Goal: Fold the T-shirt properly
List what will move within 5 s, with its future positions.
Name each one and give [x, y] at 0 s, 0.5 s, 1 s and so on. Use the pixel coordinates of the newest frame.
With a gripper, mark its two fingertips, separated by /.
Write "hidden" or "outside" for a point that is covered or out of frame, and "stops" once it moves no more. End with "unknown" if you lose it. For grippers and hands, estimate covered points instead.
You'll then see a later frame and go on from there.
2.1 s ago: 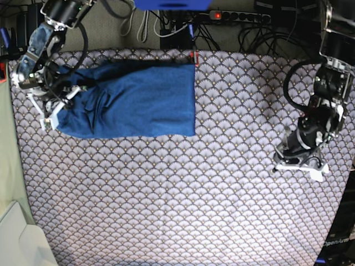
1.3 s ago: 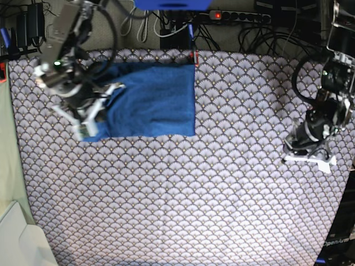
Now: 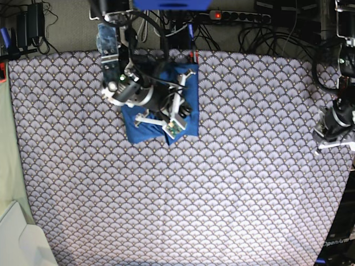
robot's left gripper: [316, 140]/[315, 140] [316, 139]/[315, 140] [314, 139]/[314, 140] [314, 139]/[314, 140] [307, 152]/[306, 152] [291, 151]/[289, 155] [305, 146]/[301, 154] [328, 142]/[326, 154] [325, 141]/[323, 152] [319, 135]/[317, 146] [318, 136]/[317, 147]
robot's right gripper: [190, 109]/[188, 110] [196, 113]/[185, 124] [169, 118]/[167, 119] [135, 123]/[133, 124] [165, 112]/[163, 114] [202, 108]/[201, 110] [155, 109]/[152, 110] [165, 93]/[164, 95] [184, 105]/[182, 107] [165, 121]/[163, 122] [153, 123]/[152, 124]

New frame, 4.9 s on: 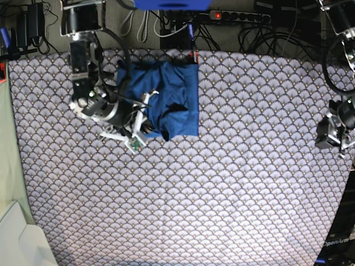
robot's left gripper: [319, 136]/[317, 147] [310, 134]/[309, 145] [288, 129]/[285, 140] [281, 120]/[278, 131] [288, 111]/[286, 122] [287, 112]/[285, 123] [224, 108]/[216, 124] [186, 106]/[180, 121] [193, 103]/[182, 119] [198, 96]/[180, 104] [194, 99]/[176, 107]
robot's right gripper: [153, 127]/[151, 129] [203, 112]/[202, 113] [171, 136]/[169, 138] [182, 114]/[180, 116] [197, 128]/[195, 130] [191, 128]/[190, 130] [143, 130]/[141, 132] [112, 129]/[110, 130] [108, 130]/[106, 131] [108, 132]/[106, 133] [104, 132]/[102, 133]

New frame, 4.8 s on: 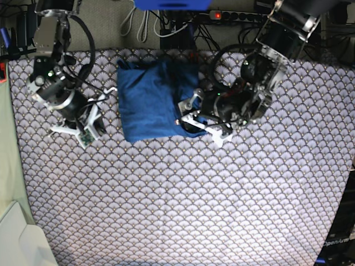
blue T-shirt: [159, 100] [158, 100] [158, 100] [158, 102] [157, 106] [148, 127] [140, 151] [143, 155] stops
robot's left gripper: [197, 101]/[179, 109] [190, 97]/[177, 102] [187, 99]/[183, 100] [186, 109]/[182, 109] [179, 123]/[175, 121] [163, 141]/[160, 138] [137, 174]/[135, 171] [148, 180]/[146, 177] [147, 181]/[145, 178] [147, 177]/[146, 174] [147, 175]/[145, 172]
robot's right gripper: [105, 131]/[103, 133] [104, 132]/[102, 133] [104, 132]/[102, 133] [78, 136]/[76, 137] [30, 131]/[28, 131] outside outside outside stops

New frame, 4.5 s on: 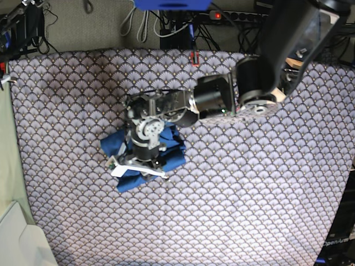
blue T-shirt: [143, 154] [145, 154] [146, 155] [148, 156] [148, 156] [148, 156] [149, 156] [151, 157] [153, 158] [154, 158] [156, 160]
robot's left gripper: [147, 177]/[146, 174] [147, 175]/[145, 172] [152, 181]/[138, 160] [146, 185]/[132, 163] [218, 199]/[189, 190] [313, 128]/[285, 133] [345, 86]/[320, 98] [341, 80]/[317, 92] [340, 91]/[316, 104] stops
robot's right gripper: outside outside outside outside [22, 112]/[20, 112] [94, 139]/[88, 145] [145, 140]/[134, 162] [151, 146]/[142, 166] [157, 149]/[148, 169] [160, 156]/[151, 176] [165, 159]/[160, 173]

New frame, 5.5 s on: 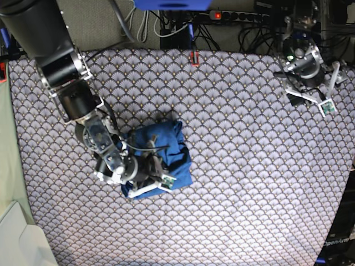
robot's left gripper: [332, 91]/[307, 103] [331, 90]/[306, 102] [331, 88]/[306, 100] [329, 94]/[307, 104] [316, 110]/[315, 110] [329, 104]/[329, 105] [335, 107]/[334, 107] [324, 105]/[324, 105] [292, 58]/[291, 59] outside outside
robot's right gripper: [166, 169]/[163, 175] [176, 188]/[172, 195] [168, 181]/[165, 187] [123, 209]/[121, 211] [103, 163]/[102, 163] [123, 139]/[122, 140] [135, 128]/[133, 128] [86, 106]/[85, 107] [67, 55]/[66, 55] [82, 9]/[81, 9] outside

